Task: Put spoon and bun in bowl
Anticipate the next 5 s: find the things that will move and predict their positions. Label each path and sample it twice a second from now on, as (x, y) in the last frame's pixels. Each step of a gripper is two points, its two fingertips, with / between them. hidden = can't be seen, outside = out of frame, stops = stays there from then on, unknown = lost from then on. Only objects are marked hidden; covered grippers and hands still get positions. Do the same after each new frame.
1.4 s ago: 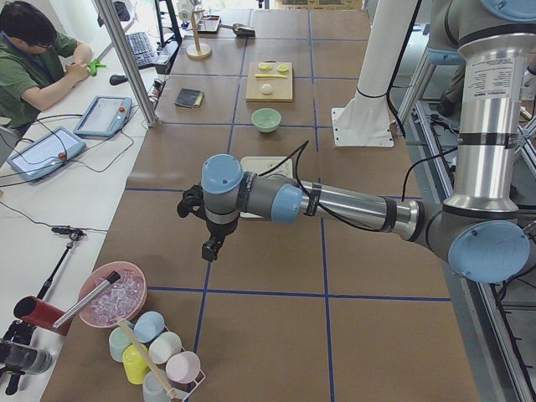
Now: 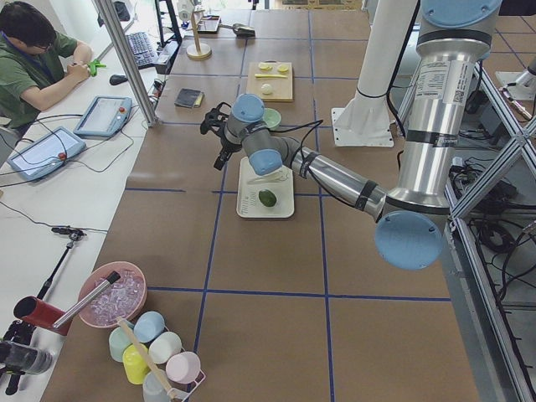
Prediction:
white spoon: (267, 178) (267, 178) (267, 178) (267, 178) (267, 178) (267, 178) (267, 177) (267, 176) (266, 169) (264, 143) (261, 119)
robot's left gripper: (219, 167)/(231, 148) (241, 180)/(245, 162) (250, 183)/(250, 171) (254, 185)/(254, 174) (258, 184)/(258, 173) (258, 182)/(258, 175) (258, 183)/(258, 176) (258, 183)/(258, 178) (258, 173)/(259, 170) (257, 146)/(256, 143) (258, 122)/(256, 120)

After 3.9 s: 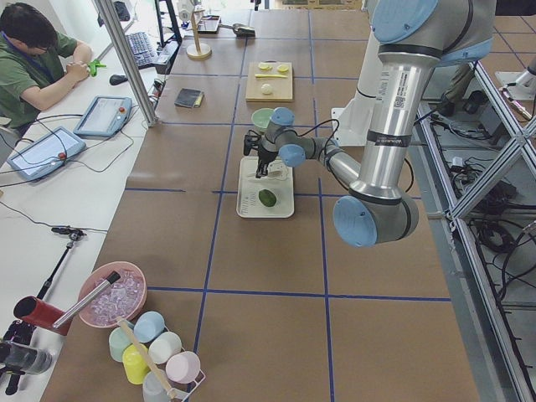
white spoon: (267, 175) (265, 150) (262, 124) (260, 121) (259, 123) (259, 123) hidden (257, 123) stops
robot's left gripper: (258, 177)/(258, 175) (257, 153)/(257, 150) (257, 126)/(255, 124) (261, 120)/(259, 117) (265, 122)/(260, 112) (256, 123)/(258, 109) (227, 142)/(239, 128) (210, 212)/(224, 192) (230, 277)/(236, 248) (236, 289)/(239, 258) (243, 286)/(251, 255)
robot's right gripper: (257, 13)/(253, 5) (257, 13)/(253, 5) (257, 13)/(253, 5) (256, 12)/(253, 5) (255, 12)/(252, 5) (254, 13)/(249, 6) (251, 21)/(245, 14) (248, 30)/(244, 24) (257, 53)/(253, 46) (266, 77)/(262, 68) (266, 90)/(263, 80)

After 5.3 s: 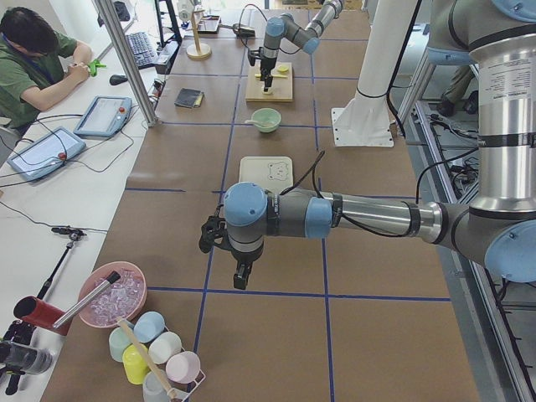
white bun: (266, 89) (266, 89) (266, 90) (267, 96) (271, 118) (271, 122) stops
robot's left gripper: (243, 283)/(252, 253) (242, 281)/(251, 251) (241, 280)/(251, 250) (242, 281)/(251, 251) (243, 281)/(252, 251) (244, 282)/(253, 252) (247, 289)/(255, 259) stops
robot's right gripper: (266, 93)/(263, 83) (265, 93)/(263, 88) (264, 93)/(264, 92) (265, 101)/(265, 100) (269, 115)/(268, 112) (264, 110)/(262, 100) (244, 81)/(241, 71) (238, 42)/(233, 34) (251, 22)/(248, 14) (268, 18)/(266, 10) (271, 19)/(269, 12)

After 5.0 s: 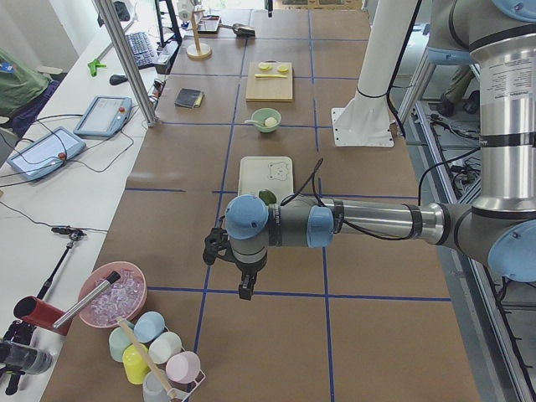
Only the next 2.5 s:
robot's right gripper: (271, 19)/(269, 12) (272, 9)/(270, 4) (272, 6)/(269, 0) stops

